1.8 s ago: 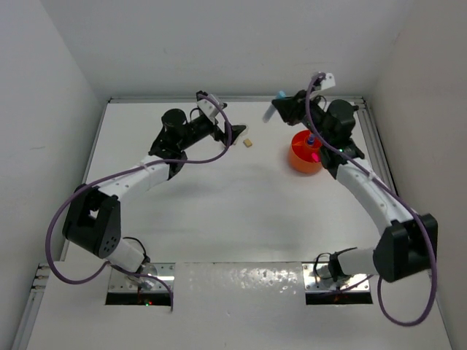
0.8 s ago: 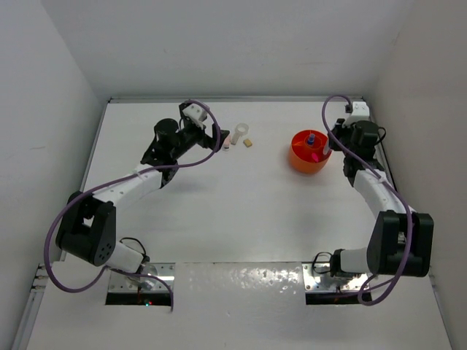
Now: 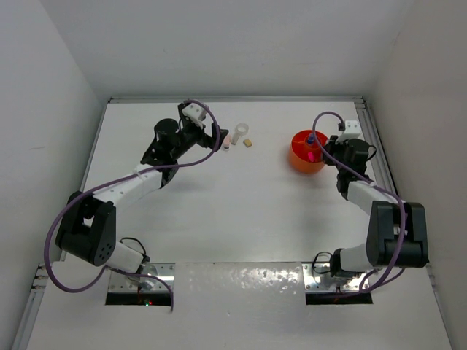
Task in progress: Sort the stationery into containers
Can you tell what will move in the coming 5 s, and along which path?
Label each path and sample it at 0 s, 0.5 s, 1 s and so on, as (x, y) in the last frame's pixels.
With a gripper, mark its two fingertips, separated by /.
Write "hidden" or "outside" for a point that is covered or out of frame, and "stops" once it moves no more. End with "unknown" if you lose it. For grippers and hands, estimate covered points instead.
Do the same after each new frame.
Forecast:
pale pink eraser: (227, 142) (227, 142) (227, 142) (227, 142) (224, 142) (223, 142) hidden hidden (250, 130) stops
robot's left gripper: (206, 117)/(228, 131) (206, 117)/(228, 131) (216, 116)/(225, 119) (215, 131)/(230, 136) (219, 136)/(227, 139) (218, 141)/(227, 144) (221, 139)/(224, 141) (242, 117)/(243, 122) (251, 132)/(251, 137) stops
robot's right gripper: (324, 147)/(327, 147) (319, 143)/(333, 142) (321, 131)/(338, 130) (316, 132)/(332, 130) (316, 134)/(333, 132) (318, 138)/(335, 136) (316, 141)/(333, 138) (275, 132)/(285, 114) (255, 140)/(261, 124) (251, 134)/(254, 124) (251, 134)/(253, 128)

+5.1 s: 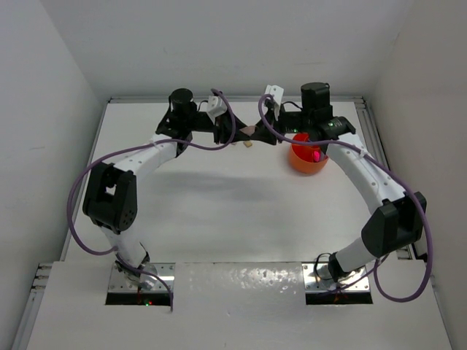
pale pink eraser: (250, 131) (264, 122) hidden hidden hidden hidden (301, 157) stops
robot's left gripper: (251, 133)/(251, 138) (233, 109)/(246, 128) (206, 119)/(228, 131) (204, 122)/(226, 133) (205, 120)/(227, 132) (205, 119)/(227, 130) (204, 122)/(226, 133) (199, 127)/(222, 135) (214, 124)/(220, 126) (228, 133)/(240, 138) (230, 138)/(236, 141)
robot's right gripper: (251, 135)/(253, 129) (268, 126)/(272, 121) (295, 140)/(300, 136) (302, 147)/(307, 143) (301, 151)/(306, 147) (297, 154)/(305, 147) (299, 132)/(309, 129) (318, 155)/(327, 160) (327, 152)/(337, 158) (323, 138)/(335, 142) (319, 138)/(331, 141)

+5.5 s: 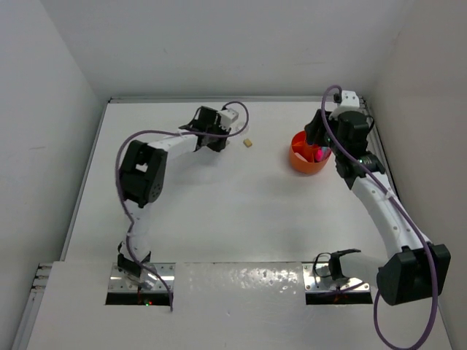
grey-white eraser: (226, 143) (235, 137) (243, 133) (244, 133) hidden hidden hidden hidden hidden hidden hidden
robot's left gripper: (222, 145)/(224, 146) (239, 132)/(240, 136) (244, 131)/(245, 134) (243, 130)/(246, 136) (218, 120)/(237, 139) (204, 123)/(225, 138) (203, 122)/(224, 136) (201, 122)/(223, 135) (189, 117)/(213, 127) stops
robot's right gripper: (306, 126)/(320, 127) (251, 127)/(263, 123) (244, 129)/(254, 125) (247, 126)/(248, 126) (293, 119)/(294, 119) (303, 127)/(304, 127) (300, 130)/(305, 131) (269, 124)/(282, 122) (240, 140)/(254, 136) (245, 145)/(252, 142) (250, 144)/(251, 144)

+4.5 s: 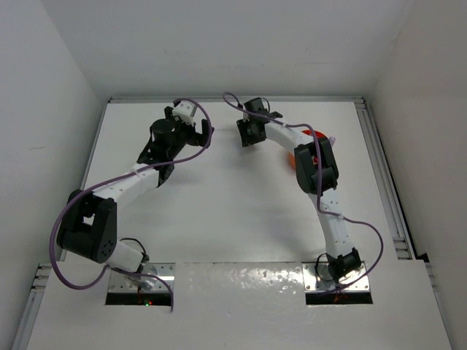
robot's right gripper: (245, 145)/(253, 142) (249, 144)/(250, 143) (291, 109)/(293, 110) (298, 127)/(301, 128) (299, 130)/(302, 132) (299, 133)/(305, 136) (296, 132)/(298, 132) (291, 134)/(293, 135) (293, 141)/(295, 142) (292, 145)/(294, 146) (291, 145)/(294, 146)

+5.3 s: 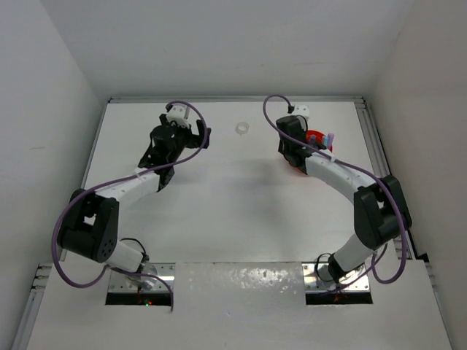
clear tape roll: (242, 128) (242, 128) (242, 128) (241, 130) (236, 133) (232, 119) (247, 120) (256, 121) stops
robot's left gripper: (186, 124)/(211, 129) (208, 117)/(227, 122) (221, 117)/(239, 121) (228, 125)/(243, 129) (232, 129)/(233, 129) (230, 119)/(231, 119) (245, 111)/(246, 113) (256, 115)/(257, 116) (255, 117)/(256, 118) (256, 115)/(256, 117) (248, 101)/(260, 120)
robot's right gripper: (288, 142)/(290, 143) (290, 129)/(293, 129) (292, 133)/(295, 133) (294, 135)/(297, 135) (301, 129)/(305, 130) (302, 128)/(308, 128) (276, 121)/(300, 114) (270, 128)/(286, 122) (260, 126)/(270, 124) (256, 122)/(261, 120) (260, 122)/(263, 122)

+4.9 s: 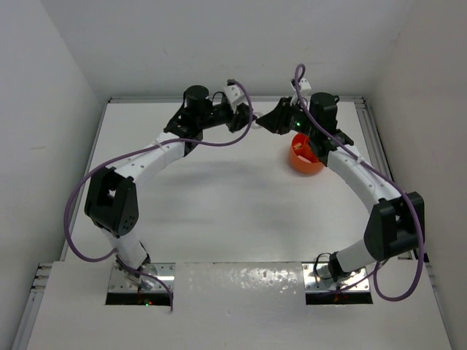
clear tape roll: (255, 120) hidden hidden hidden (313, 128) (316, 134) hidden hidden hidden hidden hidden
robot's left gripper: (254, 111)/(257, 117) (238, 98)/(254, 118) (211, 103)/(230, 117) (205, 102)/(225, 115) (204, 102)/(224, 114) (204, 102)/(224, 114) (204, 102)/(224, 114) (204, 102)/(224, 114) (205, 103)/(225, 115) (202, 106)/(222, 116) (166, 147)/(191, 150)
robot's right gripper: (258, 120)/(260, 119) (288, 107)/(291, 106) (314, 120)/(317, 117) (317, 124)/(319, 121) (315, 128)/(317, 125) (317, 134)/(319, 130) (318, 140)/(320, 137) (316, 144)/(319, 139) (313, 138)/(321, 128) (317, 117)/(345, 111) (360, 160)/(386, 177)

